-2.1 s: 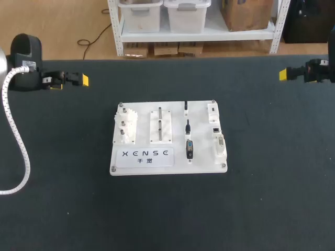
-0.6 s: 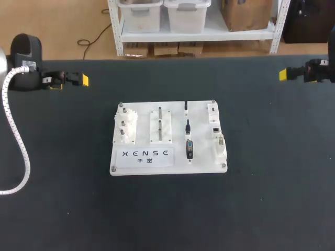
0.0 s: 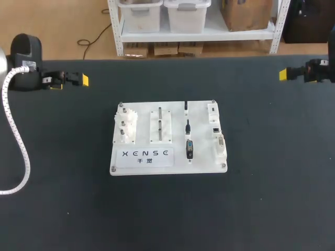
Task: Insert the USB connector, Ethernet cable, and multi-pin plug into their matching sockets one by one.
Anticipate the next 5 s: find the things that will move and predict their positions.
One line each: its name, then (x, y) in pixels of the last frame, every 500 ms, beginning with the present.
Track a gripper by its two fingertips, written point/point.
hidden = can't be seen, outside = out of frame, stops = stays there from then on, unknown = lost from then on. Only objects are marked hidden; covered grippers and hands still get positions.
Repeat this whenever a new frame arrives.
robot's right gripper: (282, 77)/(304, 79) (282, 77)/(304, 79) (247, 66)/(274, 67) (204, 87)/(235, 85) (185, 98)/(216, 95) (181, 96)/(212, 93) (181, 98)/(212, 99) (178, 106)/(208, 105) (181, 107)/(203, 106) (183, 107)/(196, 106) (184, 108)/(195, 107)

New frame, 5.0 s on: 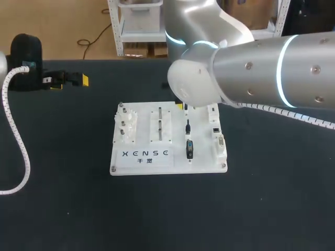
small black USB connector: (186, 106) (186, 106) (186, 105) (196, 104) (205, 102) (215, 100) (216, 104) (215, 104) stops
robot's right gripper: (184, 108)/(195, 107) (186, 107)/(189, 106) (186, 106)/(189, 106) (186, 101)/(189, 101) (201, 95)/(204, 95) (214, 101)/(217, 101) (215, 105)/(218, 105) (215, 105)/(218, 105) (214, 106)/(217, 106) (215, 108)/(218, 108) (201, 97)/(221, 97)

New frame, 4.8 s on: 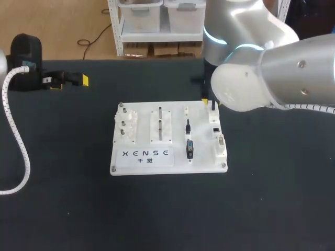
black Ethernet plug: (188, 127) (188, 127) (188, 127) (188, 127) (188, 127) (188, 125) (198, 116) (219, 119) (220, 123) stops
robot's right gripper: (209, 102)/(219, 102) (187, 106)/(218, 105) (178, 127)/(208, 125) (183, 130)/(199, 129) (185, 130)/(194, 130) (187, 129)/(192, 129) (197, 118)/(202, 118) (218, 122)/(222, 122) (219, 125)/(224, 125) (217, 124)/(222, 125) (216, 125)/(221, 125)

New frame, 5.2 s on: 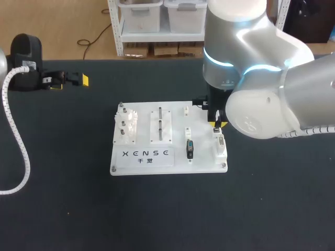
black and blue multi-pin plug: (189, 150) (189, 150) (190, 150) (190, 150) (190, 150) (189, 150) (189, 150) (190, 149) (191, 149) (192, 148) (199, 139)
robot's right gripper: (217, 125)/(221, 125) (216, 127)/(221, 127) (218, 129)/(223, 130) (216, 127)/(226, 128) (195, 115)/(227, 115) (174, 138)/(207, 137) (172, 150)/(204, 149) (185, 150)/(199, 150) (189, 149)/(198, 149) (189, 150)/(195, 149) (189, 143)/(195, 143)

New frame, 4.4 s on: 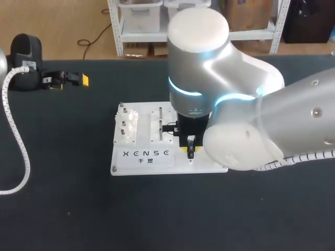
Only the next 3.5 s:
black and blue multi-pin plug: (191, 150) (197, 140) (204, 131) (222, 133) (223, 136) (223, 137) stops
robot's right gripper: (189, 150)/(195, 149) (189, 146)/(195, 146) (202, 131)/(209, 131) (221, 132)/(227, 132) (222, 136)/(228, 135) (220, 136)/(227, 136) (221, 138)/(227, 138) (221, 139)/(227, 139)

